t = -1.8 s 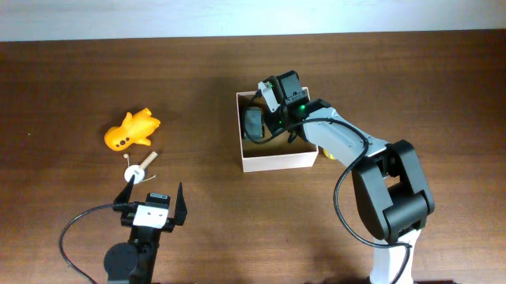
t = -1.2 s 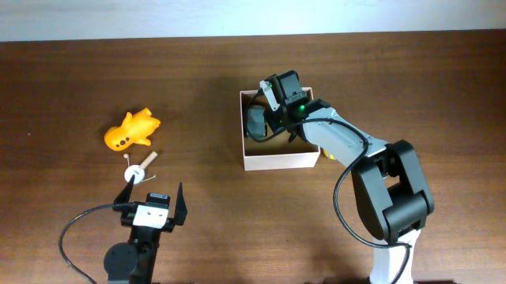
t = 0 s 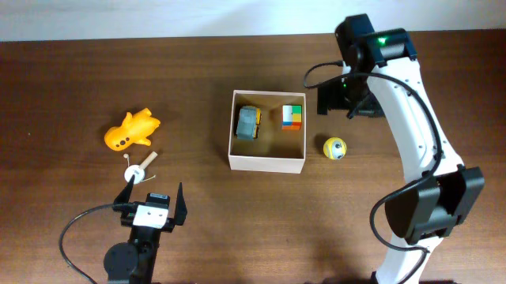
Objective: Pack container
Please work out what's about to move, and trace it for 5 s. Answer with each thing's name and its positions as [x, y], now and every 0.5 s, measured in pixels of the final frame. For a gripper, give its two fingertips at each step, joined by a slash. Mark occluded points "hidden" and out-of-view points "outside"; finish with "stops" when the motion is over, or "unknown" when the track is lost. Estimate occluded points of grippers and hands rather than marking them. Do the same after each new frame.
yellow ball: [334, 148] [334, 148] [334, 148] [335, 147] [334, 136] [323, 99] hidden hidden [269, 125] hidden hidden
robot's right gripper: [323, 113]/[363, 114] [321, 144]/[357, 148] [319, 149]/[347, 152] [325, 150]/[340, 151] [329, 138]/[343, 139] [306, 100]/[320, 97] [268, 102]/[281, 96] [262, 115]/[276, 108] [258, 124]/[279, 113] [261, 136]/[286, 123] [243, 177]/[267, 156]

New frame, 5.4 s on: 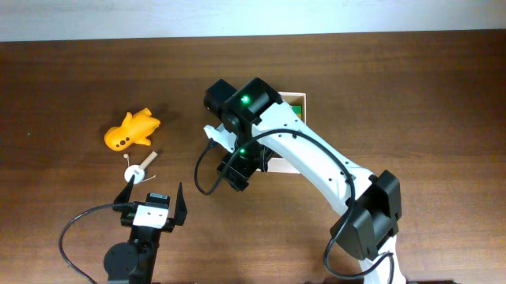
pale pink cardboard box: [267, 132] [267, 132] [268, 130] [270, 126] [269, 124] stops
multicoloured puzzle cube: [292, 118] [292, 118] [291, 115] [290, 109] [289, 107] [288, 105] hidden hidden [288, 105] stops
robot's left gripper: [136, 177]/[178, 184] [136, 177]/[178, 184] [136, 177]/[178, 184] [136, 177]/[178, 184] [136, 177]/[178, 184] [136, 177]/[178, 184] [136, 177]/[178, 184] [136, 177]/[178, 184] [133, 174]/[177, 181] [121, 128]/[168, 136] [141, 106]/[179, 110]
robot's right gripper: [236, 189]/[258, 164] [252, 182]/[280, 164] [258, 185]/[288, 173] [266, 173]/[295, 162] [258, 171]/[286, 160] [246, 169]/[274, 158] [271, 120]/[305, 110] [382, 87]/[423, 98] [397, 91]/[437, 107] stops

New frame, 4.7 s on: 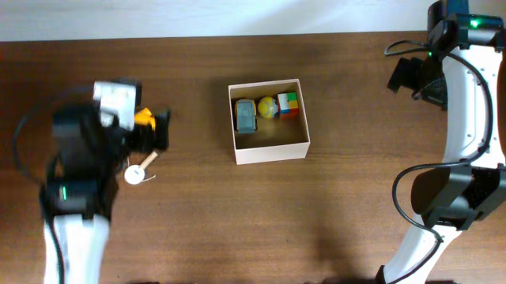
orange animal toy: [132, 130] [132, 130] [132, 130] [132, 130] [132, 130] [133, 131] [138, 117] [192, 109] [246, 113] [270, 120] [275, 128]
robot's left gripper: [127, 101]/[170, 108] [148, 111]/[183, 114] [116, 111]/[152, 100] [114, 123]/[143, 110] [122, 123]/[135, 117] [129, 121]/[129, 121] [128, 111]/[128, 111] [188, 96]/[188, 96] [247, 98]/[247, 98] [264, 105]/[264, 105] [269, 119]/[269, 119]

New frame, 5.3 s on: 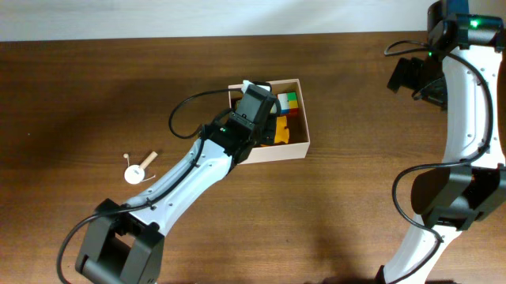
robot's left gripper: [262, 120]/[263, 120] [246, 118]/[274, 121] [259, 117]/[259, 117] [267, 122]/[267, 122] [268, 129]/[268, 129] [249, 105]/[276, 110] [145, 115]/[185, 112] [121, 170]/[153, 156] [129, 165]/[162, 150] [129, 148]/[164, 149] [142, 151]/[169, 156]

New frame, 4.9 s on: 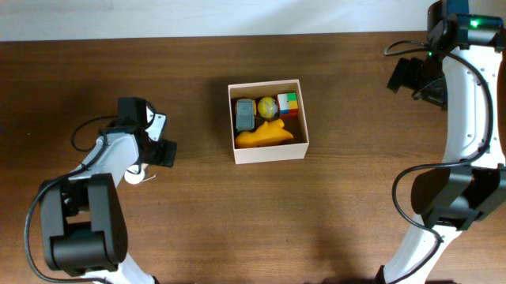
white rattle drum with wooden handle: [139, 169] [139, 170] [146, 162] [158, 147] [171, 133] [213, 116] [269, 118] [288, 120] [288, 124] [289, 126] [275, 138]
robot's left gripper: [139, 151]/[171, 156] [151, 155]/[161, 157] [154, 159]/[158, 160] [157, 147]/[161, 147] [176, 108]/[180, 108] [226, 90]/[229, 91] [297, 92]/[300, 94] [292, 90]/[296, 91] [291, 98]/[296, 98] [291, 100]/[295, 100] [282, 100]/[304, 102]

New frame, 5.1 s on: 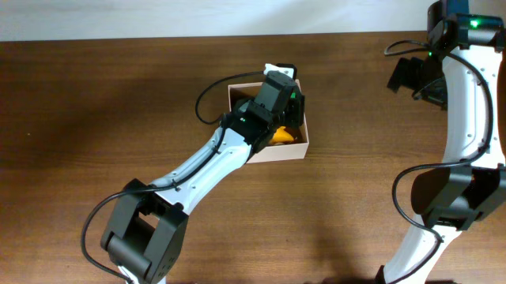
robot's left gripper: [282, 100]/[304, 102] [283, 93]/[307, 96] [192, 68]/[237, 74] [136, 88]/[181, 94] [136, 93]/[180, 101] [114, 101]/[162, 100] [127, 160]/[172, 162] [132, 175]/[176, 177] [137, 179]/[179, 182] stops

